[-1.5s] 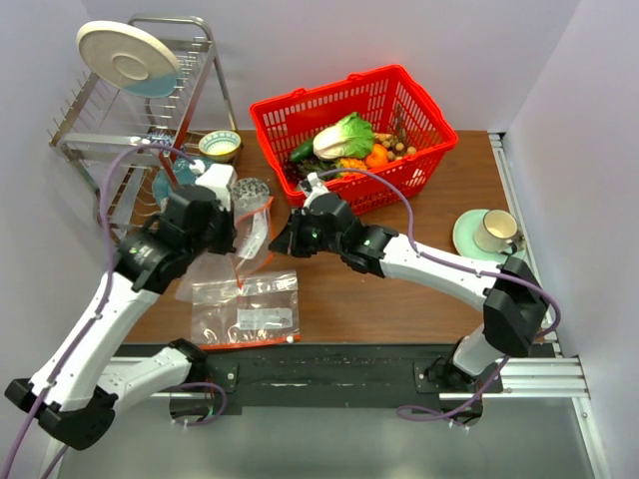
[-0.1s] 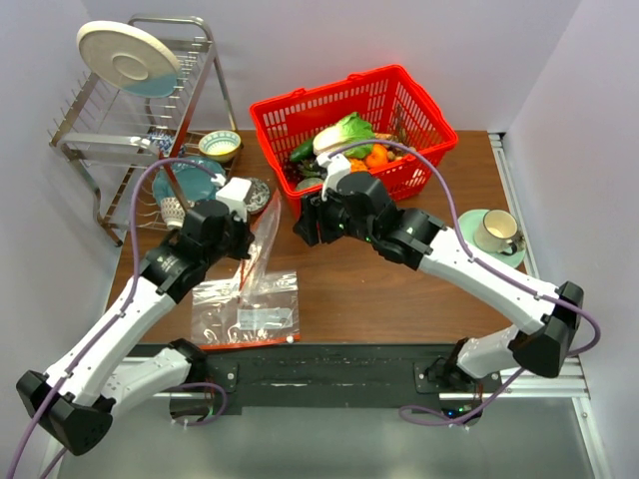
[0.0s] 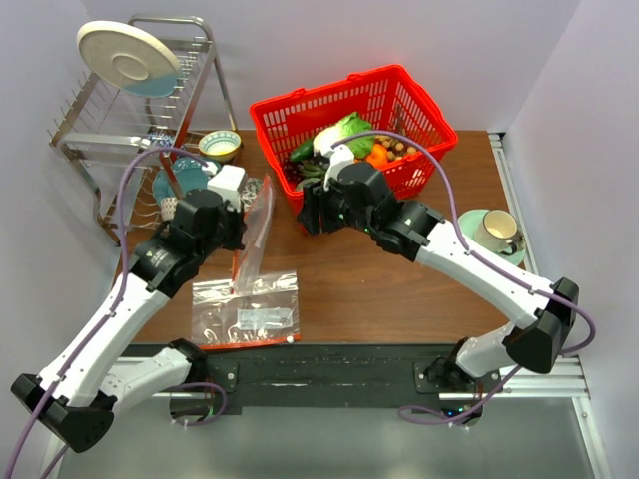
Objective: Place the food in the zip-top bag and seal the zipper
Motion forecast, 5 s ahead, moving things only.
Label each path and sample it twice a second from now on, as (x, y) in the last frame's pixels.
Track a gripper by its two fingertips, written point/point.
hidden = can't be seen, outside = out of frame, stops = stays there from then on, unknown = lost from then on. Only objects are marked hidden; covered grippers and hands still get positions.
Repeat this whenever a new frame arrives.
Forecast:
clear zip-top bag with orange zipper: (253, 233) (251, 240) (249, 247) (256, 248) (260, 250) stops
robot's left gripper: (244, 225)/(244, 225) (226, 213)/(226, 213) (254, 233)/(254, 233) (264, 236)/(264, 236) stops
robot's right gripper: (298, 217)/(317, 209) (305, 157)/(332, 150) (321, 151)/(349, 144) (343, 160)/(370, 152) (341, 176)/(366, 168) (342, 174)/(371, 167) (340, 155)/(370, 147) (336, 133)/(366, 127) (337, 129)/(363, 128) (348, 131)/(348, 131) (341, 103)/(367, 101)

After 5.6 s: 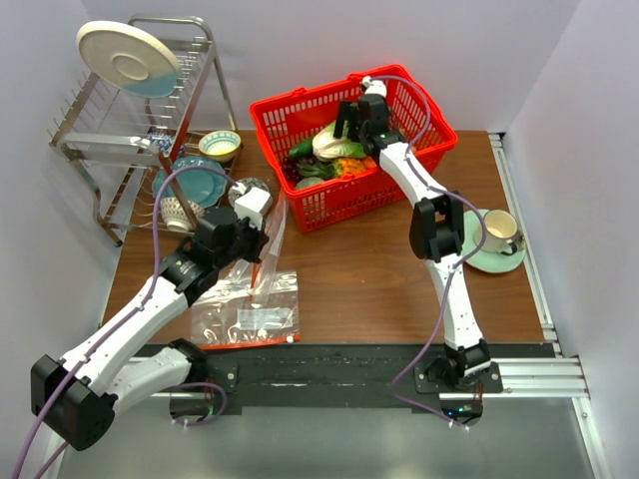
green and white napa cabbage: (342, 140) (345, 137) (350, 113) (363, 185) (358, 254) (346, 273) (342, 274) (341, 234) (324, 147) (337, 130) (337, 130)
clear zip-top bag with orange zipper: (261, 250) (261, 250) (261, 250) (261, 251) (265, 256) (254, 248) (216, 244) (232, 260) (248, 260) (252, 259) (255, 253)
robot's left gripper: (267, 237)/(267, 237) (267, 237)/(267, 237) (268, 238)/(268, 238) (269, 239)/(269, 239) (278, 245)/(278, 245) (262, 239)/(262, 239) (207, 221)/(207, 221) (246, 249)/(246, 249) (257, 247)/(257, 247) (259, 245)/(259, 245) (260, 239)/(260, 239)
robot's right gripper: (338, 127)/(367, 129) (354, 121)/(354, 121) (354, 88)/(354, 88) (365, 151)/(365, 151) (353, 236)/(353, 235) (338, 250)/(338, 250) (335, 251)/(335, 251) (339, 212)/(339, 212) (326, 115)/(328, 115) (312, 168)/(314, 168) (268, 243)/(268, 243)

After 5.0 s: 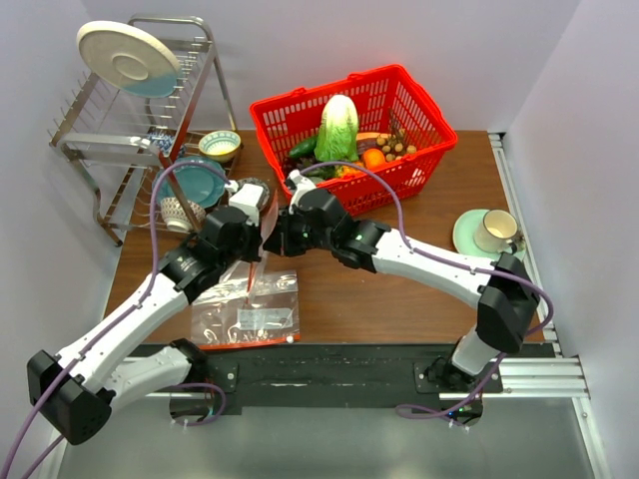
clear zip-top bag with orange zipper: (256, 252) (255, 249) (257, 234) (257, 243) (261, 249) (269, 248) (265, 248) (260, 249) stops
robot's left gripper: (260, 239)/(260, 239) (258, 235)/(258, 235) (255, 222)/(255, 222) (261, 237)/(261, 237) (265, 235)/(265, 235) (254, 229)/(254, 229) (245, 221)/(245, 221) (253, 230)/(253, 230) (255, 232)/(255, 232) stops
robot's right gripper: (266, 245)/(266, 245) (268, 233)/(268, 233) (268, 234)/(268, 234) (266, 234)/(266, 234) (262, 241)/(262, 241) (269, 243)/(275, 244) (264, 240)/(297, 245) (262, 246)/(296, 244) (265, 239)/(297, 231) (300, 163)/(336, 160) (318, 124)/(350, 127)

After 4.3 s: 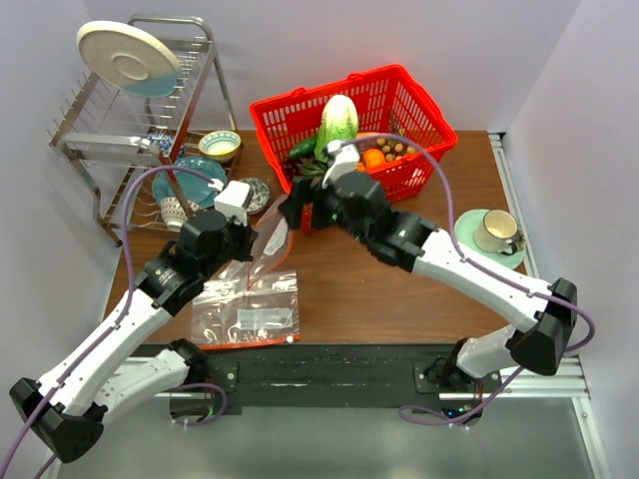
green and white napa cabbage: (337, 130) (337, 131) (337, 132) (332, 136) (326, 141) (321, 164) (324, 212) (323, 230) (304, 246) (283, 265) (286, 271)
robot's right gripper: (281, 206)/(314, 198) (316, 127)/(349, 130) (326, 130)/(357, 133) (345, 131)/(348, 131) (348, 94)/(353, 94) (317, 165)/(321, 163) (322, 216)/(325, 214) (322, 233)/(324, 231) (308, 246)/(310, 243) (283, 266)/(285, 265) (284, 269)/(286, 268)

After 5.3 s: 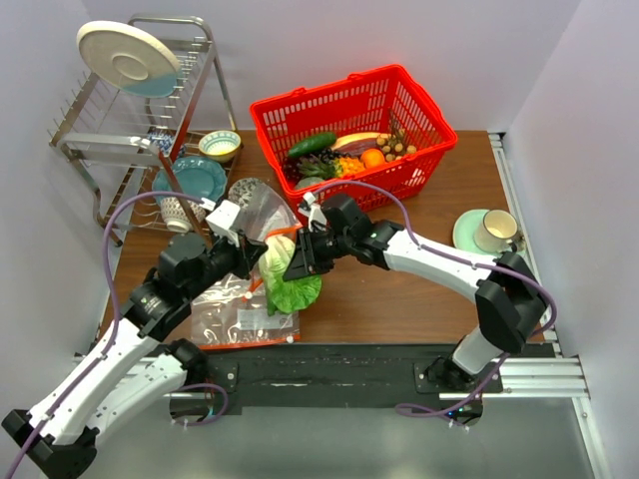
green and white napa cabbage: (288, 274) (291, 264) (296, 261) (292, 267) (292, 269) (300, 262) (301, 262) (297, 264) (299, 262) (308, 263) (320, 262)
clear zip-top bag with orange zipper: (260, 237) (268, 229) (273, 228) (269, 242) (269, 245) (278, 233) (279, 229) (278, 228) (284, 221) (294, 222) (303, 220)
robot's left gripper: (266, 245)/(266, 245) (279, 252)/(279, 252) (287, 263)/(287, 263) (292, 275)/(292, 275) (286, 271)/(286, 271) (287, 273)/(287, 273) (295, 276)/(295, 276) (290, 271)/(290, 271) (293, 271)/(293, 271) (296, 269)/(296, 269) (320, 281)/(320, 281)
robot's right gripper: (286, 278)/(289, 278) (289, 268)/(292, 267) (298, 265)/(302, 264) (285, 278)/(289, 277) (288, 274)/(292, 271) (297, 268)/(300, 266) (299, 266)/(303, 265) (292, 269)/(296, 268) (298, 266)/(302, 268) (301, 263)/(305, 265) (323, 266)/(325, 269)

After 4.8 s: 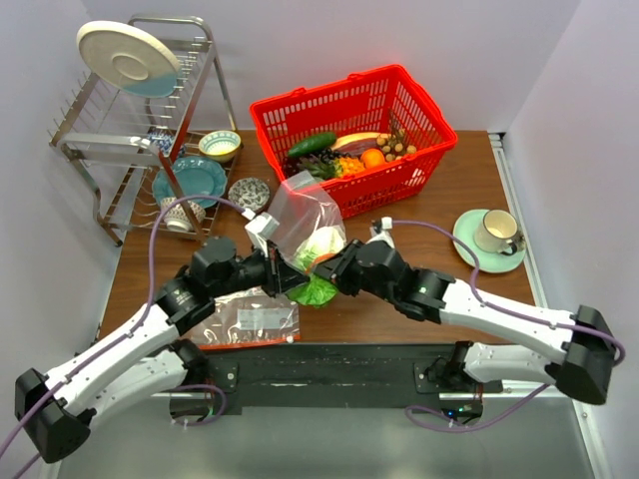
green and white napa cabbage: (316, 265) (327, 255) (331, 259) (325, 271) (328, 273) (344, 263) (354, 264) (349, 260) stops
clear zip-top bag with orange zipper: (303, 226) (305, 209) (300, 215) (289, 238) (298, 244) (326, 225) (344, 222) (342, 220) (335, 222) stops
robot's left gripper: (309, 277)/(309, 277) (340, 279)/(340, 279) (326, 272)/(326, 272) (309, 275)/(327, 285) (279, 271)/(304, 285) (269, 264)/(294, 284) (280, 245)/(300, 279) (281, 248)/(291, 277) (289, 248)/(295, 271) (291, 254)/(293, 263) (296, 261)/(296, 262)
robot's right gripper: (314, 268)/(317, 271) (336, 258)/(339, 261) (325, 265)/(329, 264) (319, 280)/(323, 279) (320, 276)/(324, 275) (343, 268)/(347, 272) (352, 265)/(355, 270) (347, 259)/(350, 264) (341, 261)/(343, 266) (341, 260)/(343, 266) (345, 257)/(347, 262)

